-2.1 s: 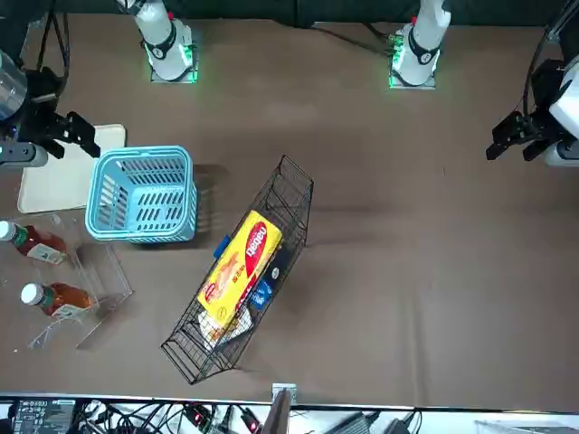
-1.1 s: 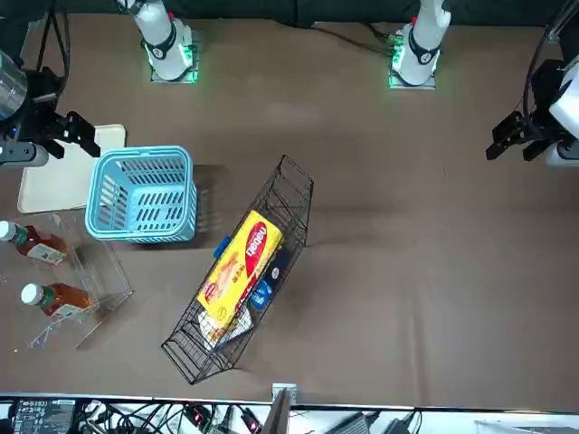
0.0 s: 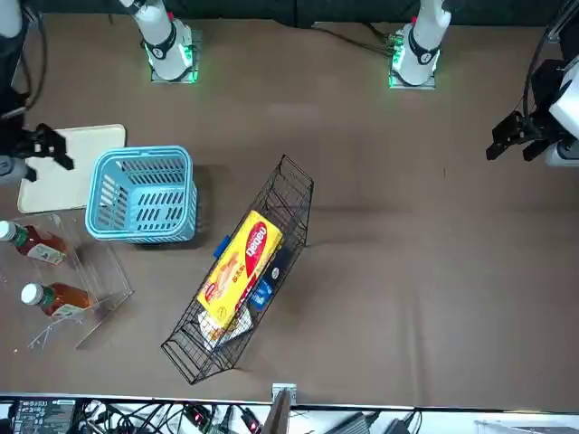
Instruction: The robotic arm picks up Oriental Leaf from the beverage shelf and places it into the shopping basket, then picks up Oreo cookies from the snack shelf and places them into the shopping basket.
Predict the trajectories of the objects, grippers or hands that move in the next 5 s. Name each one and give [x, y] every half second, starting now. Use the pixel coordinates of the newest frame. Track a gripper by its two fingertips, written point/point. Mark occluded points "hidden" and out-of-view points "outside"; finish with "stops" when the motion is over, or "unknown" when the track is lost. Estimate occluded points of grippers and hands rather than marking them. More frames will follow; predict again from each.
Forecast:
left gripper: [71, 167]/[34, 178] [27, 192]/[0, 208] outside outside outside [27, 231]/[3, 249] [35, 234]/[11, 253] [38, 235]/[15, 253] [37, 233]/[14, 250] [34, 232]/[15, 248] [30, 232]/[16, 246]

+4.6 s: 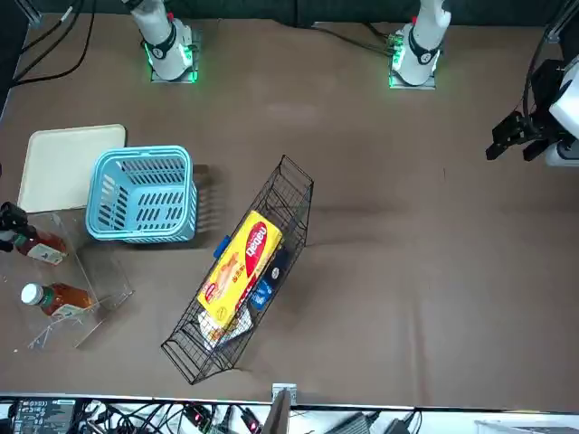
tea bottle with white cap: [37, 243] [37, 242] [35, 241] [27, 235] [25, 220] [32, 195] [66, 179] [90, 180] [109, 192] [125, 199] [131, 201]
left gripper: [33, 232]/[15, 248] [30, 231]/[16, 246] [29, 230]/[14, 245] [22, 222]/[5, 237] [15, 206]/[2, 219] [23, 183]/[6, 194] [60, 167]/[42, 177] [87, 169]/[66, 177] [108, 184]/[89, 190] [126, 190]/[108, 196] [132, 193]/[113, 199]

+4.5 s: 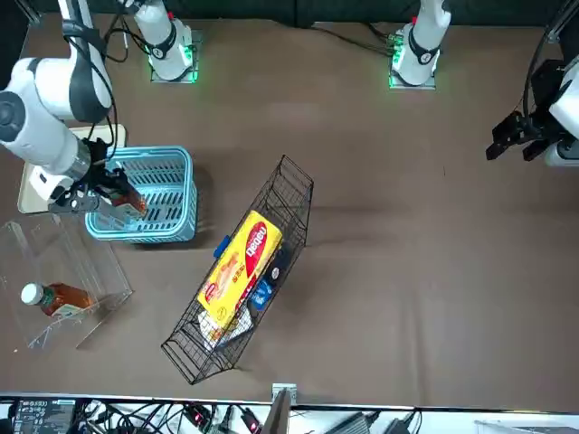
tea bottle with white cap: [125, 199] [131, 201] [137, 203] stops
left gripper: [126, 190]/[108, 196] [132, 193]/[113, 199] [138, 195]/[118, 203] [122, 187]/[97, 192] [107, 179]/[76, 182] [106, 172]/[72, 176] [132, 169]/[98, 178] [146, 166]/[114, 181] [160, 173]/[131, 196] [174, 191]/[148, 221] [189, 203]/[164, 232]

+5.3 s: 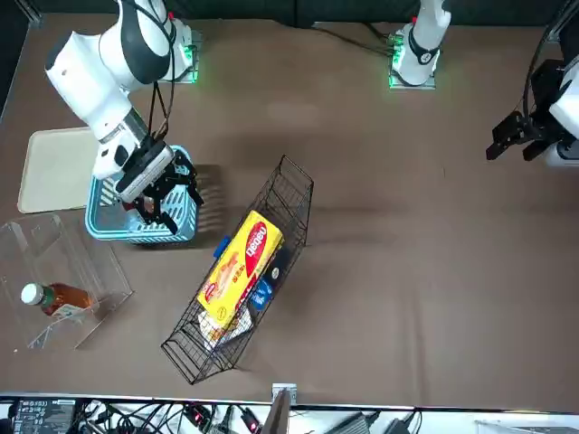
left gripper: [201, 203]/[175, 231] [207, 200]/[184, 230] [209, 198]/[188, 229] [211, 199]/[190, 229] [216, 201]/[195, 231] [223, 211]/[201, 241] [229, 223]/[208, 253] [234, 232]/[214, 262] [236, 240]/[218, 267] [237, 245]/[220, 269] [237, 247]/[221, 270]

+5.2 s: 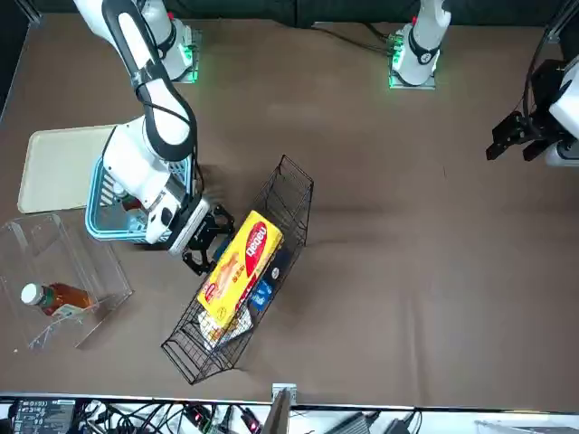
blue Oreo cookie box: [242, 271] [243, 272] [243, 273] [243, 274] [243, 274] [241, 273] [214, 245] [185, 218] [152, 195] [125, 173] [124, 158]
left gripper: [238, 248]/[222, 270] [238, 249]/[222, 269] [236, 250]/[221, 267] [235, 248]/[219, 266] [234, 245]/[217, 265] [233, 243]/[215, 264] [207, 215]/[187, 241] [175, 184]/[155, 212] [144, 165]/[122, 189] [118, 146]/[94, 167] [124, 137]/[97, 152]

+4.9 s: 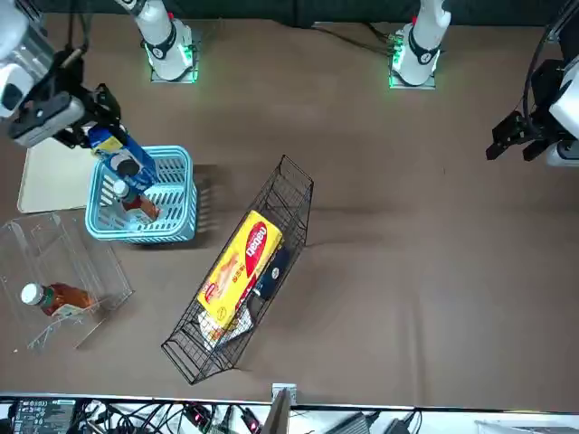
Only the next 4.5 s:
blue Oreo cookie box: [123, 158] [130, 157] [137, 156] [151, 185] [162, 200] [167, 204] stops
left gripper: [122, 137]/[95, 152] [131, 141]/[105, 152] [140, 145]/[115, 153] [156, 177]/[132, 183] [168, 194]/[147, 199] [176, 199]/[153, 202] [180, 199]/[151, 202] [166, 190]/[138, 196] [145, 171]/[112, 173] [115, 154]/[79, 154]

